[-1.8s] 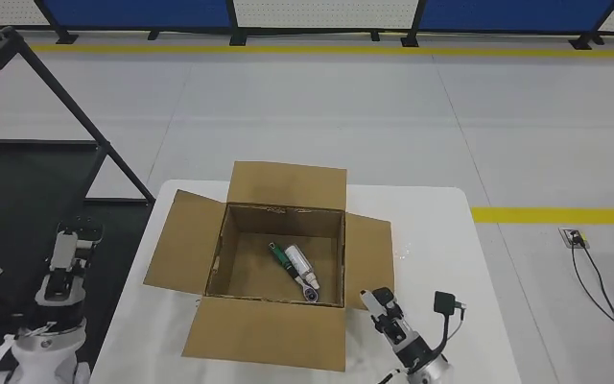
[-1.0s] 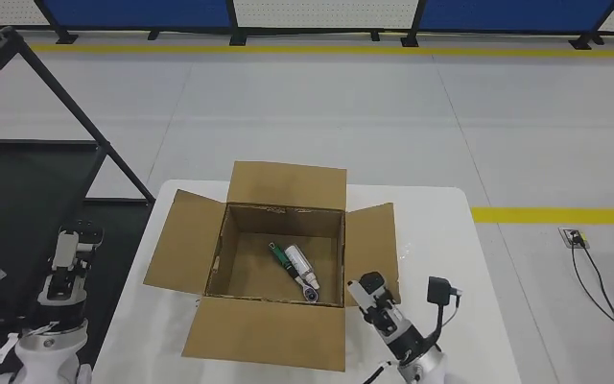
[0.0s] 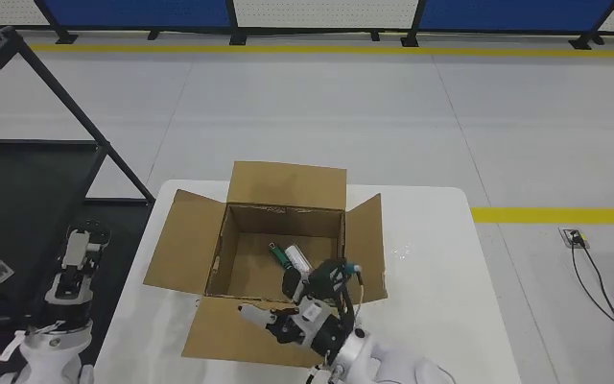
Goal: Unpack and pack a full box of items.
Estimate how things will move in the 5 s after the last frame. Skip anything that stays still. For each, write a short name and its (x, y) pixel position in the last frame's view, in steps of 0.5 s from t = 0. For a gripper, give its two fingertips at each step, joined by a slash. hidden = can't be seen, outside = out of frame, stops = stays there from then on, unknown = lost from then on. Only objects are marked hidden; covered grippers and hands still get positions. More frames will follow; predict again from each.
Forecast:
small white bottle: (301, 266) hidden hidden (301, 266) (301, 266) (301, 266) (301, 266) (294, 259) (283, 248) (274, 237) (274, 229)
robot's left gripper: (91, 223)/(78, 235) (68, 236)/(43, 246) stops
robot's right gripper: (238, 316)/(288, 275) (223, 269)/(282, 235) (244, 260)/(299, 235) (272, 271)/(318, 243) (285, 265)/(312, 249) (291, 267)/(313, 253) (293, 270)/(314, 257) (296, 273)/(318, 261) (291, 264)/(303, 257) (263, 242)/(274, 233) (264, 252)/(279, 241)

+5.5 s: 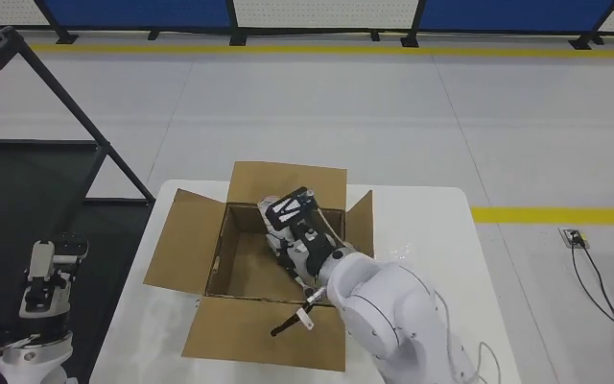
small white bottle: (275, 221) (421, 228) (447, 287) (444, 293) (441, 294) (437, 296) (437, 296) hidden (437, 296) stops
robot's right gripper: (269, 237)/(284, 226) (422, 227)/(440, 229) (433, 296)/(447, 299) (435, 297)/(449, 300) (429, 296)/(452, 301) (426, 293)/(457, 300) (412, 256)/(470, 259) (318, 271)/(381, 222) (243, 264)/(294, 219) (247, 260)/(297, 227) (270, 265)/(317, 240)

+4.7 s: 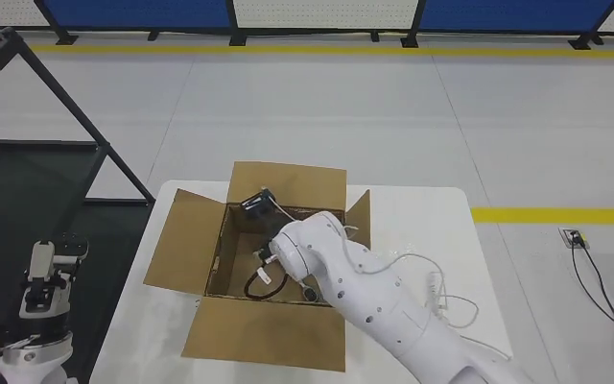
green-handled ratchet wrench: (293, 272) (293, 272) (293, 272) hidden hidden hidden (288, 259) (278, 243) (264, 232) (293, 219) (364, 226)
robot's right gripper: (252, 259)/(301, 229) (273, 277)/(317, 248) (279, 271)/(302, 257) (283, 275)/(303, 262) (286, 281)/(302, 271) (293, 280)/(297, 277) (284, 265)/(289, 262) (273, 247)/(277, 244) (257, 236)/(261, 233) (272, 228)/(277, 225) (362, 230)/(369, 229)

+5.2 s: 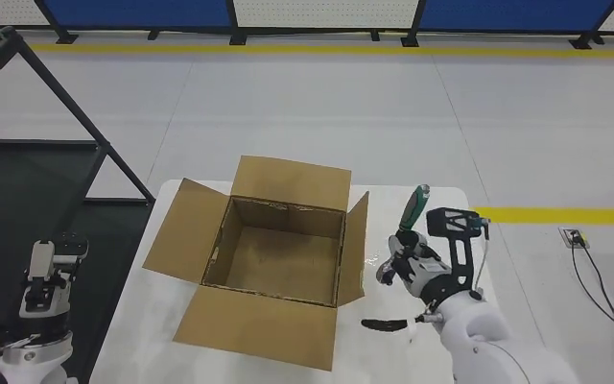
green-handled ratchet wrench: (403, 235) (417, 291) (413, 316) stops
robot's left gripper: (68, 236)/(41, 246) (68, 236)/(41, 246) (68, 236)/(41, 246) (68, 236)/(41, 246) (68, 236)/(41, 246) (31, 241)/(6, 254) (10, 261)/(47, 266) (72, 251)/(73, 251) (156, 250)/(156, 250) (187, 254)/(188, 254) (204, 269)/(204, 269)
robot's right gripper: (389, 237)/(396, 238) (409, 294)/(415, 295) (409, 317)/(415, 317) (409, 324)/(417, 324) (391, 313)/(446, 321) (395, 270)/(447, 283) (433, 247)/(471, 271) (431, 246)/(465, 269) (450, 256)/(480, 279) (453, 258)/(483, 280) (454, 260)/(485, 282)

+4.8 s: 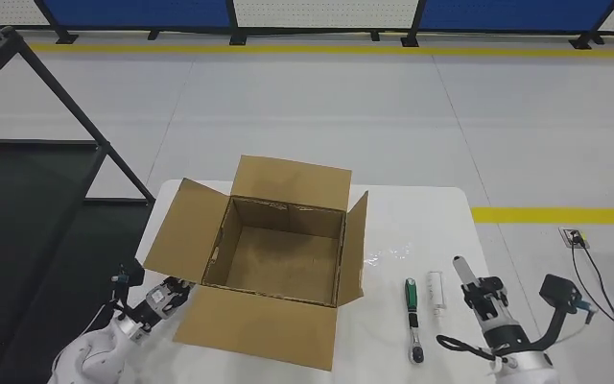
robot's left gripper: (199, 267)/(199, 267) (211, 275)/(211, 275) (211, 286)/(211, 286) (166, 269)/(166, 270) (128, 254)/(145, 269) (113, 255)/(140, 275) (94, 250)/(119, 267) stops
robot's right gripper: (454, 258)/(484, 281) (453, 260)/(484, 282) (445, 256)/(477, 277) (422, 262)/(459, 277) (416, 283)/(462, 290) (404, 308)/(464, 300) (397, 325)/(456, 310) (389, 327)/(446, 309) (393, 325)/(435, 313) (401, 323)/(427, 317) (401, 322)/(425, 318)

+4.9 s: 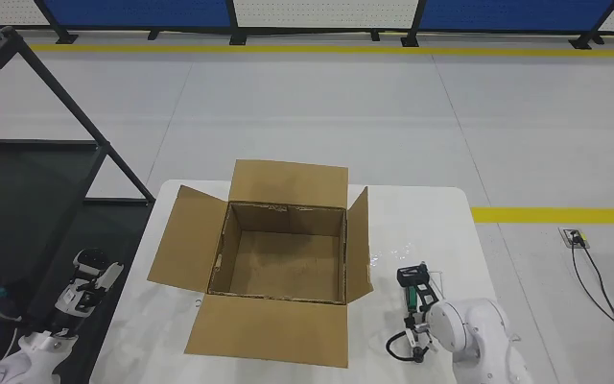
green-handled ratchet wrench: (414, 320) (422, 312) (415, 298) (350, 260) (293, 248) (270, 252) (267, 246) (267, 237) (278, 245) hidden hidden
robot's right gripper: (402, 322)/(426, 318) (412, 321)/(414, 321) (426, 296)/(428, 295) (371, 242)/(373, 240) (289, 263)/(291, 261) (278, 254)/(280, 252) (256, 249)/(257, 248) (268, 238)/(270, 237) (278, 240)/(279, 239) (290, 258)/(291, 257) (296, 266)/(297, 264)

